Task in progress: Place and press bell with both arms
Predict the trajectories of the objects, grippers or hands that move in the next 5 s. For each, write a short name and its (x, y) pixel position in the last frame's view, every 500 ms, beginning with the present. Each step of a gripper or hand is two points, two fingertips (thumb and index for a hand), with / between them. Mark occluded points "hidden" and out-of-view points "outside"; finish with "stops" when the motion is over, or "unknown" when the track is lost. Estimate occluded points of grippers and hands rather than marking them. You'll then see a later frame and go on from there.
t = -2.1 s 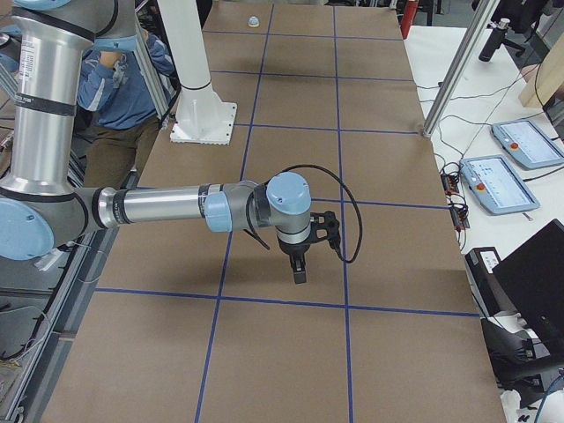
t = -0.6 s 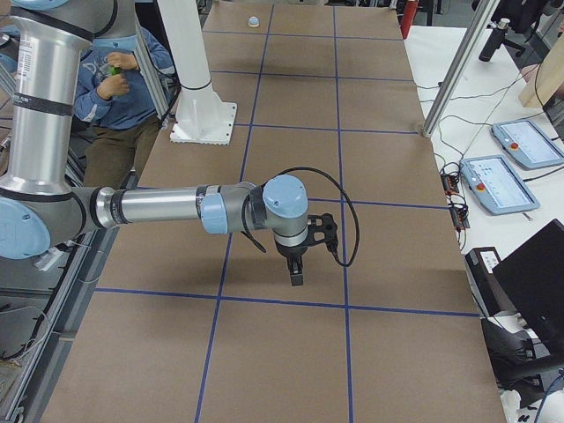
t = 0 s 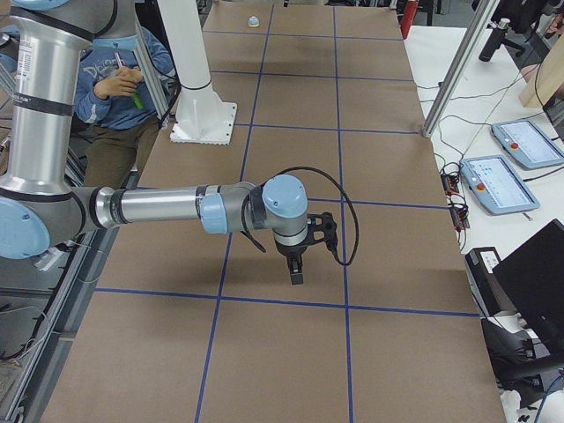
human hand on the left: (131, 78)/(137, 84) (131, 78)/(138, 85) (131, 79)/(139, 87) (132, 80)/(139, 89) (134, 80)/(139, 91) (134, 80)/(139, 93) (134, 80)/(139, 93) (138, 83)/(143, 95) (142, 86)/(148, 96) (146, 90)/(152, 98) (148, 101)/(156, 111)
human hand on the right: (123, 69)/(115, 73) (127, 78)/(121, 83) (132, 87)/(126, 93) (137, 95)/(132, 102) (142, 99)/(138, 109) (141, 99)/(137, 109) (142, 99)/(138, 109) (144, 100)/(141, 109) (146, 101)/(143, 108) stops
robot's left gripper: (285, 2)/(284, 9) (266, 3)/(266, 10) (257, 5)/(257, 12) (254, 9)/(253, 15) (250, 11)/(249, 18) (250, 13)/(249, 20) (252, 15)/(250, 22) (254, 17)/(253, 24) stops
robot's right gripper: (293, 248)/(298, 278) (294, 243)/(298, 273) (294, 238)/(300, 268) (293, 234)/(298, 265) (292, 233)/(297, 263) (292, 230)/(298, 259) (292, 226)/(298, 256) stops

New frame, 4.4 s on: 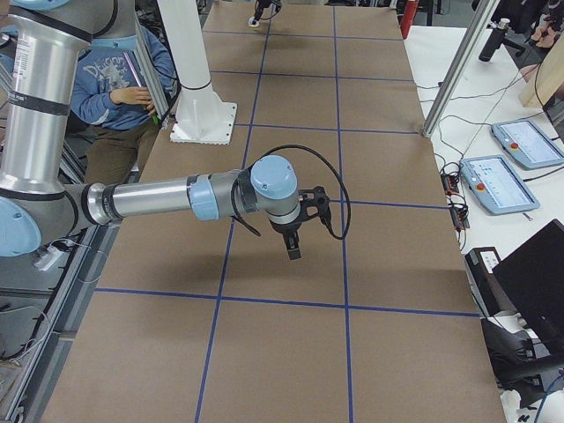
small blue and white bell: (254, 22) (254, 22) (254, 22) (254, 22) (254, 22) (254, 22) (254, 22) (255, 20) (268, 27) (289, 43) (303, 61)
human hand on the left: (145, 89)/(152, 97) (148, 100)/(155, 109) (151, 110)/(159, 121) (149, 112)/(157, 121) (148, 113)/(156, 123) (148, 115)/(156, 124) (146, 116)/(154, 125) stops
robot's left gripper: (254, 20)/(252, 26) (253, 21)/(251, 27) (252, 20)/(250, 27) (252, 20)/(250, 27) (252, 21)/(250, 28) (252, 22)/(250, 28) (252, 24)/(251, 29) (252, 22)/(251, 26) (268, 26)/(266, 31) (288, 46)/(287, 51) (310, 77)/(309, 84)

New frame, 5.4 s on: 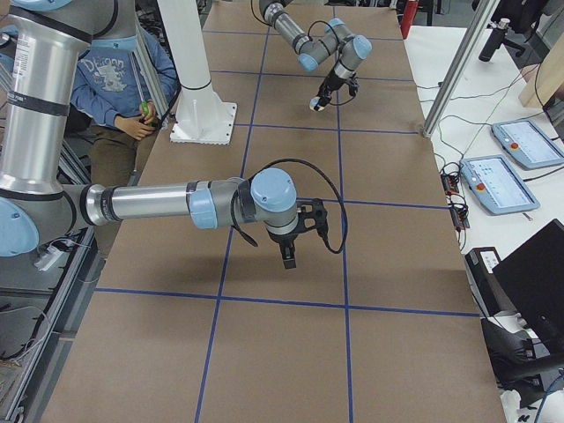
small blue and white bell: (316, 104) (315, 112) (314, 120) (313, 128) stops
human hand on the left: (144, 118)/(154, 129) (140, 116)/(149, 127) (135, 114)/(143, 126) (131, 112)/(138, 124) (74, 63)/(73, 67) (30, 26)/(23, 23) stops
robot's left gripper: (314, 103)/(314, 111) (308, 117)/(308, 126) (309, 122)/(309, 131) (308, 122)/(309, 134) (316, 108)/(318, 120) (314, 79)/(315, 88) (314, 53)/(313, 60) (312, 45)/(310, 52) stops
robot's right gripper: (286, 231)/(291, 261) (286, 232)/(290, 262) (286, 233)/(290, 263) (286, 233)/(291, 263) (294, 222)/(302, 251) (304, 193)/(310, 219) (309, 149)/(306, 169) (303, 124)/(303, 126) (308, 120)/(308, 120) (311, 122)/(311, 122) (314, 122)/(314, 122)

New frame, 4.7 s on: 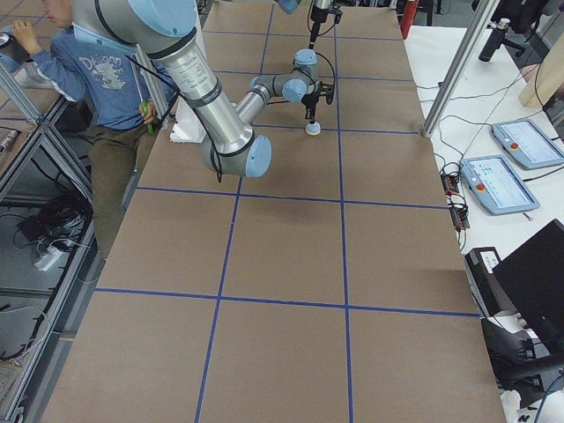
human hand on the left: (29, 25)/(21, 20) (31, 24)/(21, 19) (32, 24)/(21, 18) (28, 27)/(16, 23) (28, 36)/(17, 36) (96, 64)/(96, 69) (135, 81)/(141, 89) (139, 82)/(144, 92) (138, 84)/(142, 96) (141, 86)/(144, 97) (142, 86)/(145, 97)
robot's left gripper: (312, 44)/(309, 51) (311, 44)/(309, 51) (313, 42)/(311, 49) (318, 25)/(315, 32) (318, 11)/(314, 17) (318, 1)/(313, 8) outside/(312, 2) outside/(312, 1) outside outside outside
robot's right gripper: (312, 124)/(312, 124) (314, 119)/(314, 119) (314, 126)/(314, 126) (313, 149)/(312, 156) (315, 176)/(315, 198) (301, 230)/(305, 258) (295, 249)/(300, 278) (297, 254)/(302, 284) (313, 248)/(319, 277) (308, 241)/(314, 271) (303, 246)/(309, 276)

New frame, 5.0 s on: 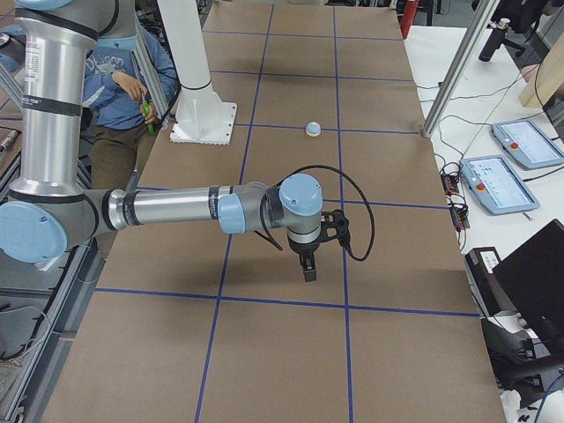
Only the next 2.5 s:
human hand on the left: (142, 86)/(145, 97) (142, 86)/(145, 97) (143, 86)/(145, 97) (143, 92)/(147, 102) (145, 105)/(151, 115) (147, 119)/(155, 129)

